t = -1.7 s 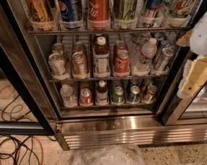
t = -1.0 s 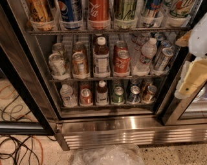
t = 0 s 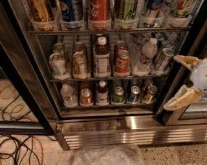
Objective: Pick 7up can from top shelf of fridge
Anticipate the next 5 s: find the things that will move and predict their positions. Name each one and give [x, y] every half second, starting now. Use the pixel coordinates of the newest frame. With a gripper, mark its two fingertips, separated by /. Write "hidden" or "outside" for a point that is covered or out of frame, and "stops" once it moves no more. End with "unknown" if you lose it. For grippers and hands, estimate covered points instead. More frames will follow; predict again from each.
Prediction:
robot gripper with yellow fingers: [165, 107]/[174, 58] [164, 105]/[176, 56] [159, 97]/[178, 56] [153, 86]/[180, 58] [147, 76]/[182, 59] [143, 68]/[178, 54] [142, 68]/[179, 53] [145, 76]/[186, 64] [150, 82]/[198, 73] [153, 85]/[206, 79] [153, 84]/[206, 78]

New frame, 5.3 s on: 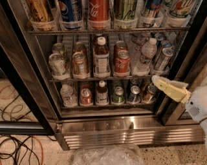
robot gripper with yellow fingers: [153, 78]/[206, 72] [152, 71]/[206, 63] [150, 64]/[206, 55] [146, 60]/[205, 48] [145, 60]/[204, 47] [146, 54]/[205, 41] [146, 48]/[203, 37] [149, 38]/[206, 30] [149, 34]/[206, 27] [149, 30]/[206, 25] [151, 27]/[206, 24]

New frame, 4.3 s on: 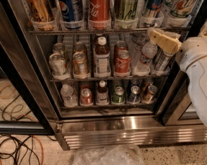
robot gripper with yellow fingers: [149, 31]/[206, 25] [150, 28]/[206, 24] [151, 26]/[206, 23] [153, 23]/[206, 21] [157, 19]/[201, 18] [160, 15]/[197, 14] [163, 11]/[196, 11] [165, 8]/[196, 7] [166, 6]/[196, 6] stops

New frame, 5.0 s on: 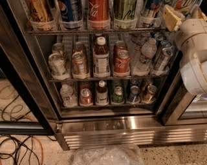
white and green 7up can: [181, 8] [181, 8] [181, 8] [181, 8] [181, 8] [181, 7] [184, 5] [187, 3] [190, 3] [187, 5] [181, 9]
robot gripper with yellow fingers: [165, 6]/[196, 6] [166, 6]/[195, 5] [167, 5]/[194, 5] [168, 5]/[193, 4] [169, 5]/[193, 4] [168, 5]/[193, 4] [170, 2]/[196, 1] [173, 0]/[199, 0] [175, 1]/[201, 0] [172, 5]/[197, 2] [166, 10]/[191, 5]

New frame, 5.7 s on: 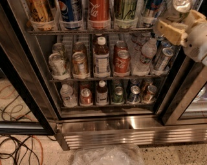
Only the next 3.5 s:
white and green 7up can: [173, 16] [169, 20] [159, 26] [145, 37] [130, 53] [125, 65] [123, 76] [119, 80]
robot gripper with yellow fingers: [157, 23]/[181, 14] [153, 29]/[177, 17] [144, 36]/[166, 22] [132, 47]/[152, 30] [121, 65]/[136, 43] [117, 78]/[130, 54] [116, 88]/[127, 63] [111, 94]/[122, 68]

